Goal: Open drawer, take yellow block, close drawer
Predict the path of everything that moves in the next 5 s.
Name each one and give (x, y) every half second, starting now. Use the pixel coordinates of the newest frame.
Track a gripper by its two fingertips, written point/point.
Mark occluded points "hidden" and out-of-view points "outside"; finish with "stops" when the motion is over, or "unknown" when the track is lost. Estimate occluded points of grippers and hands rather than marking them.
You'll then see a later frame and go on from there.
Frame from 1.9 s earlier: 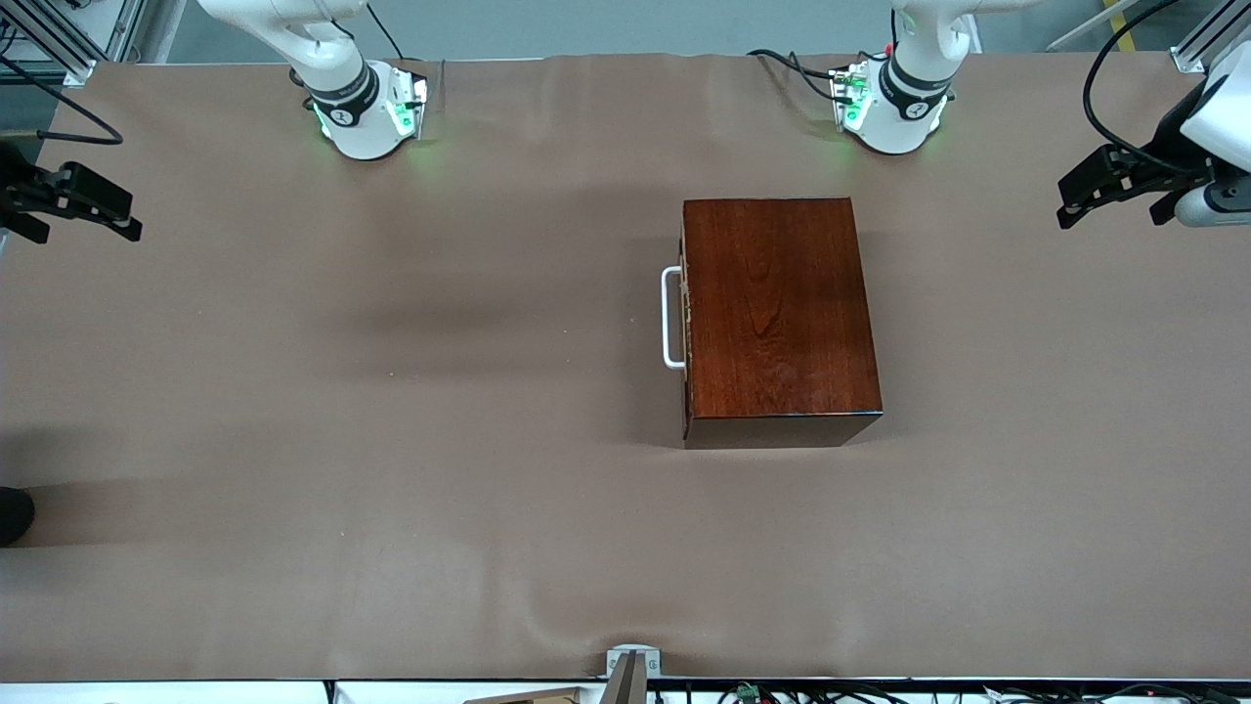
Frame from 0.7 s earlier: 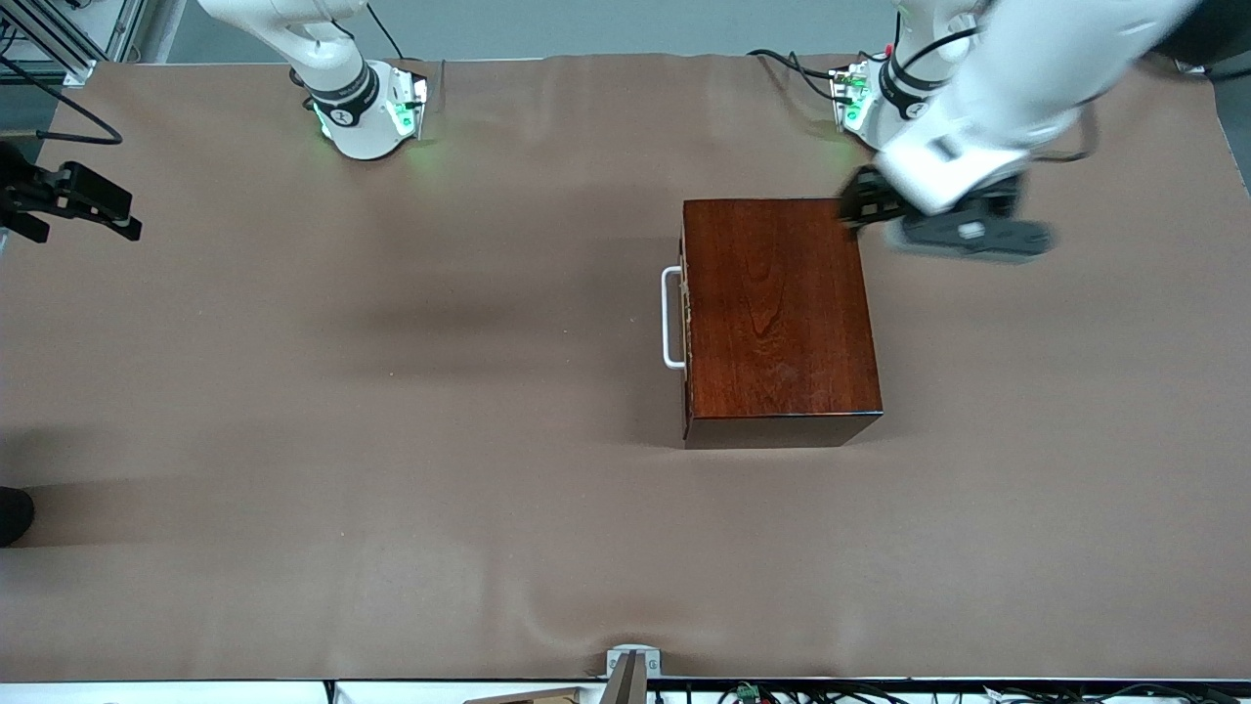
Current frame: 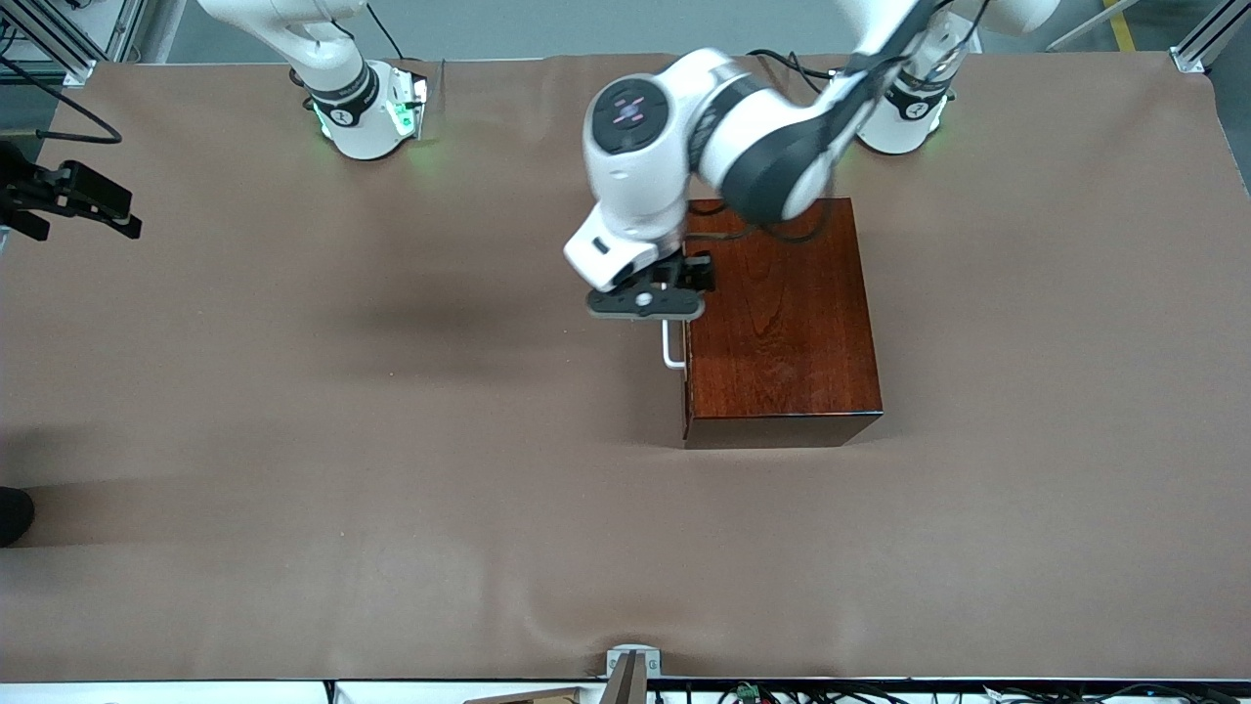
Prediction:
wooden drawer with white handle: (758, 321) (758, 321) (758, 321) (751, 321) (725, 321) (692, 321) (670, 321) stops
yellow block: hidden hidden hidden hidden (679, 312) (649, 313) (627, 313) stops
robot's left gripper: (625, 296)/(690, 297) (605, 306)/(661, 305) (623, 318)/(675, 316) (609, 329)/(661, 322) (572, 336)/(626, 326) (544, 335)/(598, 324) (523, 333)/(578, 323) (524, 319)/(583, 307) (624, 297)/(697, 279) (822, 285)/(904, 260) (995, 276)/(1087, 260)
robot's right gripper: (51, 233)/(137, 231) (51, 232)/(137, 230) (52, 232)/(137, 230) (53, 232)/(139, 229) (54, 232)/(140, 229) (53, 232)/(138, 230) (59, 244)/(142, 243) (68, 255)/(149, 258) (149, 255)/(220, 274) (259, 236)/(319, 270) (340, 222)/(393, 264)

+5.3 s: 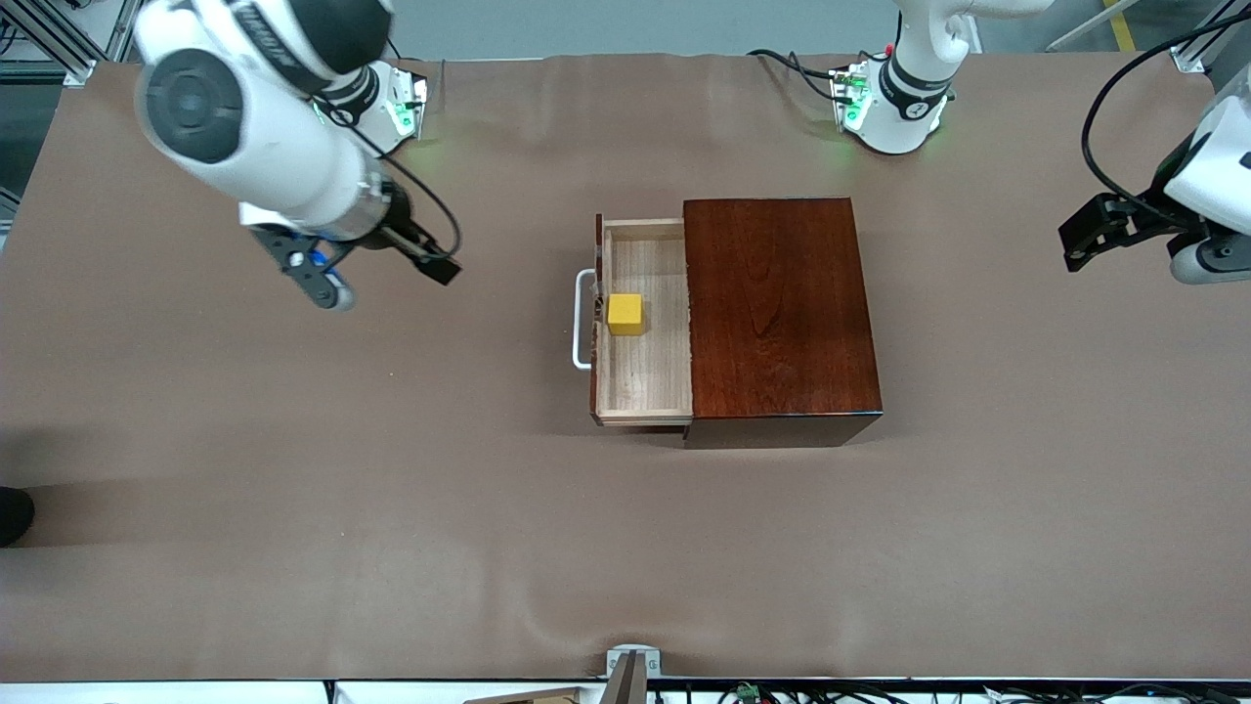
yellow block: (625, 313) (625, 313) (625, 313) (625, 313) (625, 313) (625, 313) (625, 313) (625, 313) (603, 323) (572, 336) (499, 362)
robot's left gripper: (1071, 265)/(1167, 255) (1050, 236)/(1137, 229) (1040, 228)/(1126, 222) (1041, 228)/(1127, 222) (1039, 232)/(1124, 226) (1038, 235)/(1124, 229) (1038, 236)/(1123, 230) (1001, 233)/(1085, 231) (867, 248)/(942, 233) (736, 263)/(804, 244) (616, 289)/(672, 261)
robot's right gripper: (402, 218)/(450, 266) (502, 230)/(535, 285) (560, 246)/(576, 304) (600, 257)/(611, 314) (614, 269)/(622, 323) (627, 274)/(632, 326) (628, 291)/(631, 321) (631, 292)/(634, 324) (609, 302)/(610, 336) (576, 315)/(583, 350) (511, 354)/(524, 387)

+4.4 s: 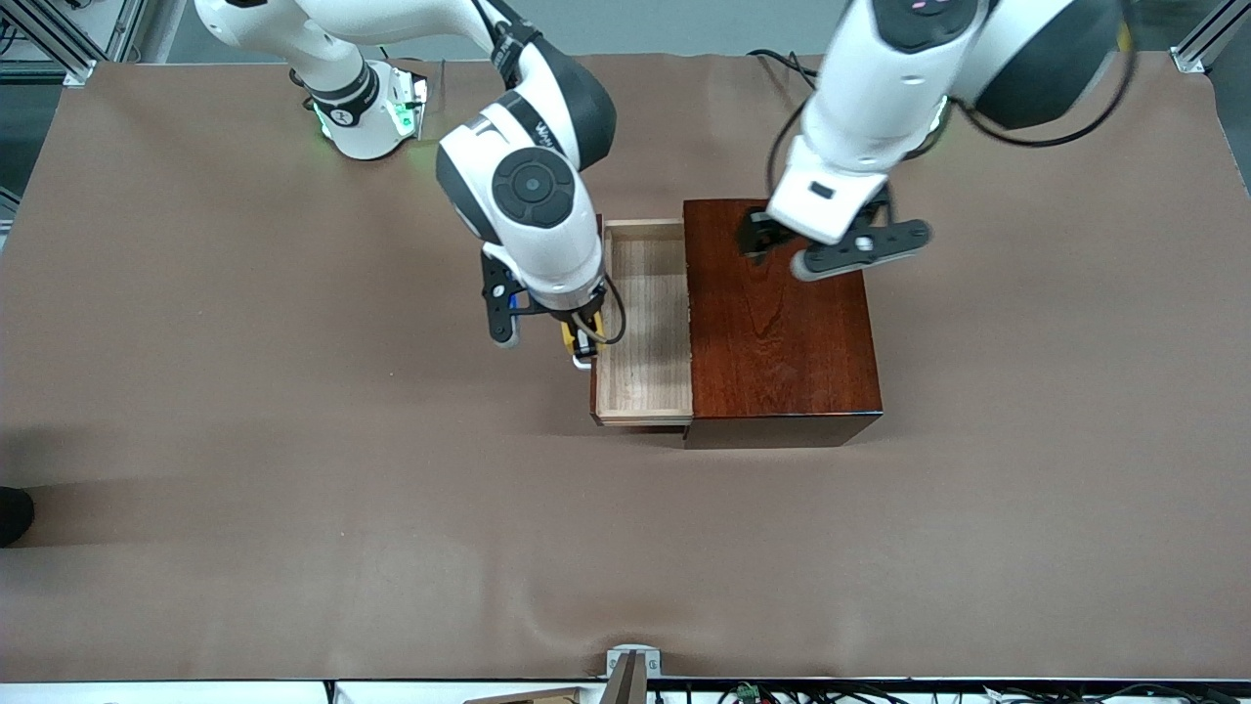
wooden drawer with white handle: (669, 321) (669, 321) (669, 321) (669, 321) (669, 321) (677, 321) (705, 321) (739, 321) (758, 321) stops
yellow block: (582, 332) (510, 358) (437, 384) (363, 399) (297, 398) (258, 396) (250, 390) (256, 386) (263, 379) stops
robot's left gripper: (754, 260)/(823, 242) (629, 285)/(687, 259) (542, 317)/(587, 283) (505, 339)/(545, 308) (520, 349)/(557, 316) (534, 354)/(568, 318) (562, 362)/(592, 321) (607, 363)/(633, 317) (633, 362)/(656, 314) (612, 354)/(647, 309) (673, 311)/(727, 266)
robot's right gripper: (582, 312)/(589, 346) (520, 350)/(532, 383) (430, 378)/(449, 408) (343, 389)/(369, 413) (272, 386)/(302, 403) (235, 389)/(267, 397) (218, 382)/(250, 385) (237, 380)/(267, 382) (243, 374)/(272, 377) (250, 376)/(278, 379) (236, 374)/(284, 379)

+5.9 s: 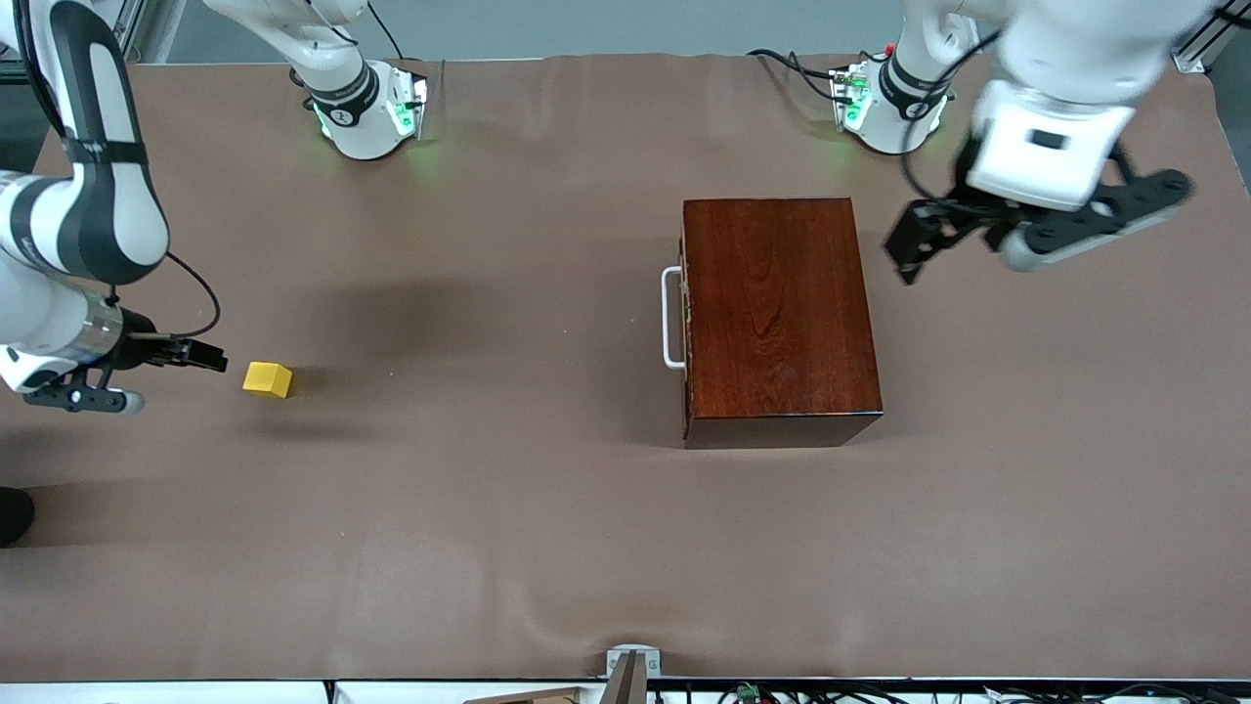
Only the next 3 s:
robot's left gripper: (904, 278)/(984, 247) (1031, 268)/(1121, 252) (1047, 269)/(1132, 254) (1040, 261)/(1122, 246) (1044, 232)/(1126, 217) (1068, 232)/(1154, 221) (1069, 232)/(1156, 223)
robot's right gripper: (163, 360)/(220, 365) (135, 341)/(196, 346) (111, 295)/(180, 295) (81, 273)/(154, 274) (59, 253)/(135, 254) (31, 250)/(112, 252) (21, 254)/(104, 255)

